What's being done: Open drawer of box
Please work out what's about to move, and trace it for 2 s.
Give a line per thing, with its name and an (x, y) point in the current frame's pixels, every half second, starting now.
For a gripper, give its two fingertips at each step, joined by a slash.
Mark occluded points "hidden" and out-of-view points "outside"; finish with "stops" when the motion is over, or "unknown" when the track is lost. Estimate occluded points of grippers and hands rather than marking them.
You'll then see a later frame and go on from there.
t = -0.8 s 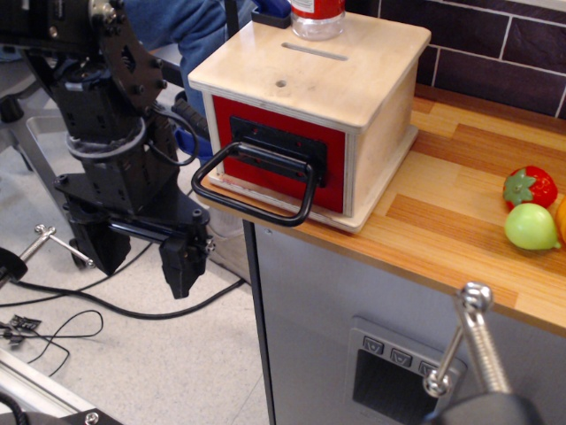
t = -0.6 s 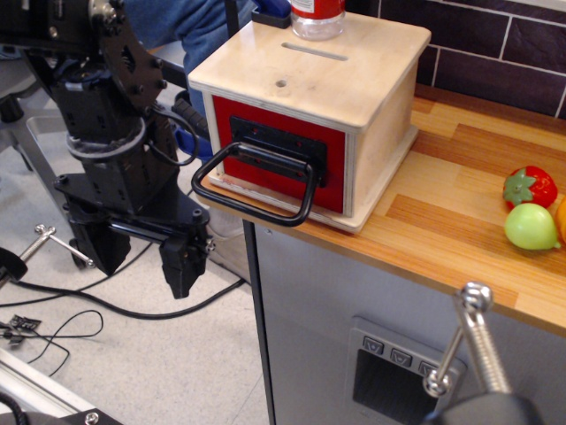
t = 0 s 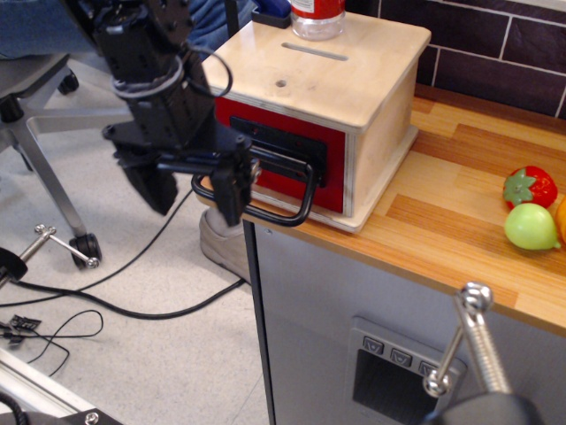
red-fronted wooden drawer with black handle: (285, 149) (285, 149) (285, 149) (285, 149) (266, 178)
black robot gripper: (164, 213)/(233, 225) (196, 193)/(262, 210) (207, 196)/(272, 215) (217, 199)/(281, 220) (190, 238)/(252, 260)

